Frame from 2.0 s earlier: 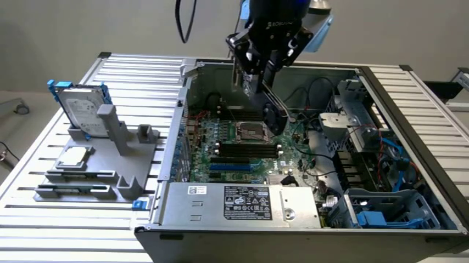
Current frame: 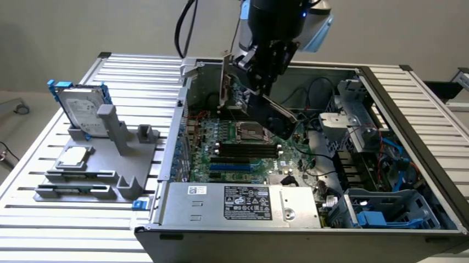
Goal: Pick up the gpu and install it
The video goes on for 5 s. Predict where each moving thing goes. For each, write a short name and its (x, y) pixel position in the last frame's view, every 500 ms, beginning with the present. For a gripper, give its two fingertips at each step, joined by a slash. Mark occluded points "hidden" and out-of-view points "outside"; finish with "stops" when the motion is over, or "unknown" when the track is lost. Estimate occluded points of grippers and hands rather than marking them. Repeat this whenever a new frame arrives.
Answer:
black graphics card: (260, 109) (260, 111) (259, 113) (259, 116) (259, 118) (259, 120) (259, 122) (259, 123) (256, 125) (249, 129) (248, 131)
gripper: (261, 97)/(255, 101) (260, 100)/(255, 104) (259, 103)/(255, 107) (259, 106)/(255, 111) (258, 108)/(256, 113) (258, 110)/(256, 115) (257, 112)/(256, 118) (257, 114)/(257, 120) (256, 117)/(256, 123) (247, 121)/(248, 127) (245, 124)/(246, 130)

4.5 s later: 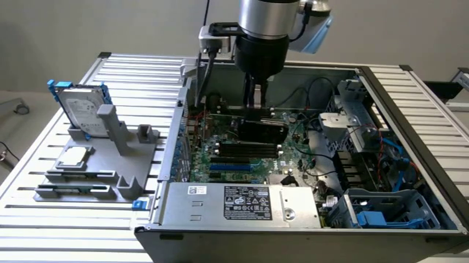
black graphics card: (249, 129) (248, 131) (246, 133) (245, 136) (243, 138) (241, 139) (240, 141) (239, 142) (238, 143) stops
gripper: (247, 121)/(248, 127) (245, 124)/(246, 130) (244, 127)/(245, 133) (244, 128)/(244, 134) (241, 129)/(242, 135) (241, 129)/(241, 135) (240, 131)/(240, 137) (239, 132)/(239, 138) (238, 133)/(238, 140) (237, 136)/(237, 142) (236, 137)/(236, 144)

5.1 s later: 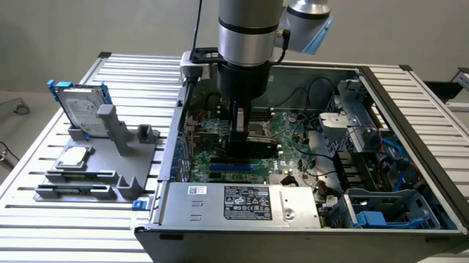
black graphics card: (236, 147) (236, 147) (235, 148) (234, 150) (233, 151) (233, 152) stops
gripper: (236, 138)/(236, 144) (235, 139)/(235, 145) (235, 140)/(235, 146) (234, 141)/(234, 148) (232, 143)/(233, 149) (232, 144)/(232, 150) (232, 145)/(232, 151) stops

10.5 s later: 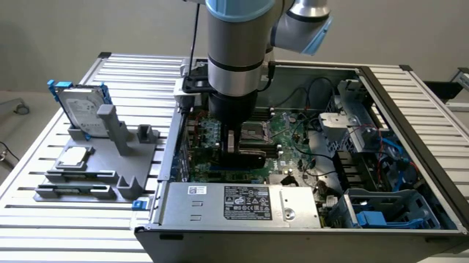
gripper: (228, 151)/(229, 157) (228, 151)/(228, 157) (228, 151)/(228, 157) (228, 150)/(228, 159) (227, 146)/(228, 158) (227, 142)/(227, 154) (227, 136)/(227, 148) (227, 137)/(227, 145) (227, 141)/(227, 141) stops

